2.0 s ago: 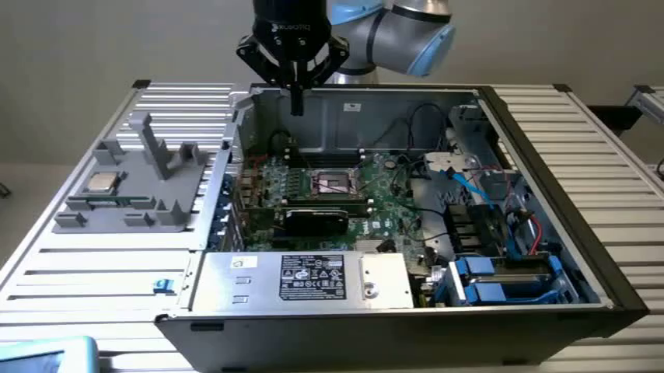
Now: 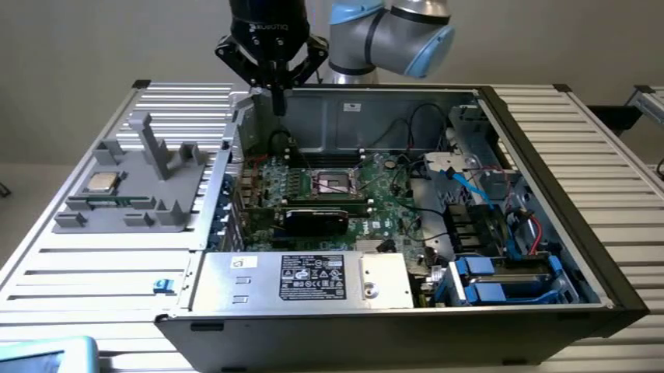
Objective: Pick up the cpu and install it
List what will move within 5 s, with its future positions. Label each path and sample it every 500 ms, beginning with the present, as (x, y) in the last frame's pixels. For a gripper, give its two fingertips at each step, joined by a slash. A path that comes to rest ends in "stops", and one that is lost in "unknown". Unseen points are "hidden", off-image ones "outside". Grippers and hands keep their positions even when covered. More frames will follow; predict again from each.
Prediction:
gripper: (283, 112)/(282, 112) (266, 112)/(265, 112) (249, 113)/(248, 113) (232, 113)/(231, 113) (220, 111)/(220, 111) (206, 111)/(205, 111) (190, 112)/(189, 112) (174, 113)/(173, 113) (159, 113)/(158, 113) (144, 114)/(143, 114) (128, 114)/(127, 114)

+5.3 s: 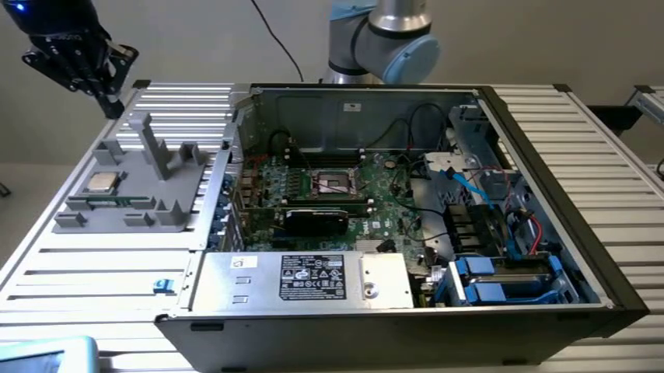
gripper: (118, 115)/(118, 115) (103, 116)/(102, 116) (97, 114)/(96, 114) (92, 113)/(92, 113) (89, 113)/(89, 113) (89, 111)/(88, 111) (82, 108)/(81, 108) (72, 108)/(71, 108) (65, 108)/(65, 108) stops

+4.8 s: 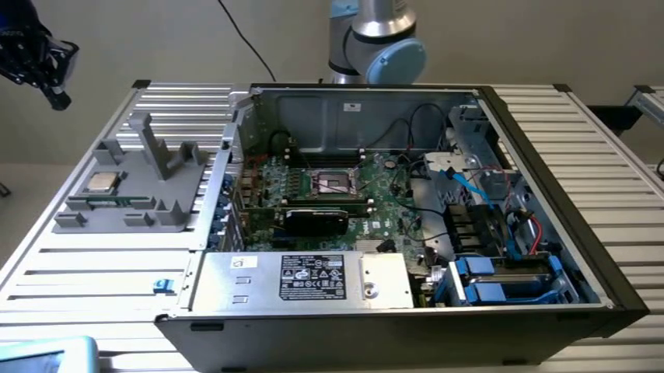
gripper: (63, 106)/(63, 106) (64, 105)/(63, 105) (63, 105)/(62, 105) (61, 104)/(61, 104) (58, 103)/(57, 103) (57, 103)/(56, 103) (56, 103)/(55, 103) (56, 103)/(55, 103) (56, 103)/(55, 103) (59, 103)/(52, 103) (67, 102)/(44, 103)

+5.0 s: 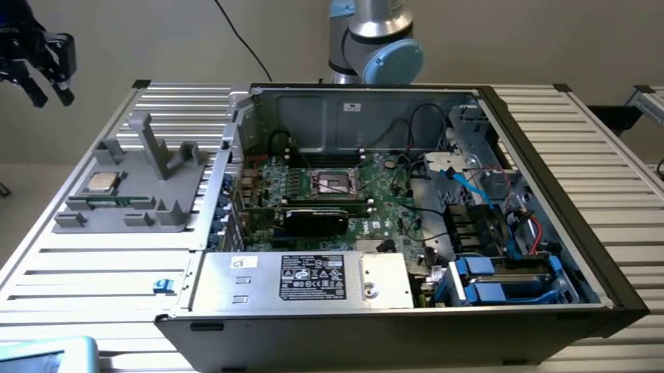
gripper: (67, 102)/(44, 103) (72, 101)/(37, 102) (76, 100)/(33, 102) (78, 104)/(35, 106) (78, 108)/(36, 109) (78, 111)/(36, 112) (82, 116)/(40, 118) (85, 121)/(44, 122) (87, 125)/(47, 126) (90, 131)/(49, 132) (92, 136)/(52, 137)

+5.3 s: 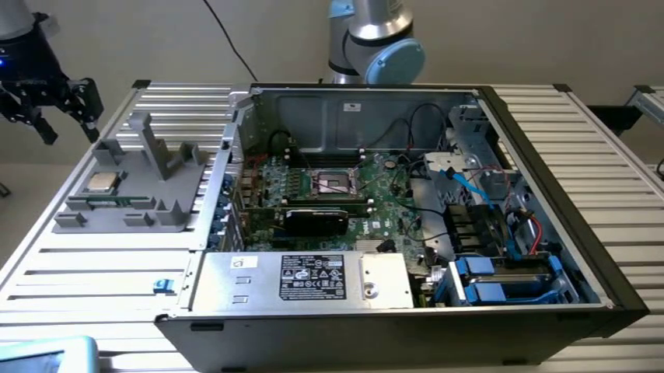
gripper: (93, 139)/(53, 140) (95, 144)/(56, 145) (98, 148)/(59, 149) (99, 151)/(60, 153) (101, 155)/(63, 156) (104, 159)/(66, 160) (106, 163)/(68, 164) (108, 166)/(71, 167) (110, 169)/(74, 170) stops

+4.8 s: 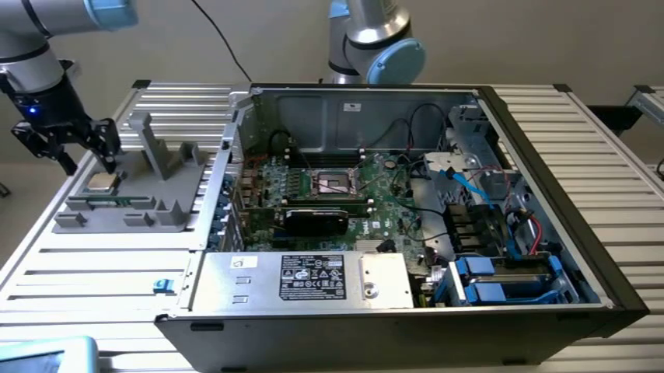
gripper: (111, 170)/(74, 172) (113, 171)/(76, 172) (114, 172)/(78, 174) (116, 174)/(80, 175) (116, 176)/(80, 177) (117, 177)/(81, 178) stops

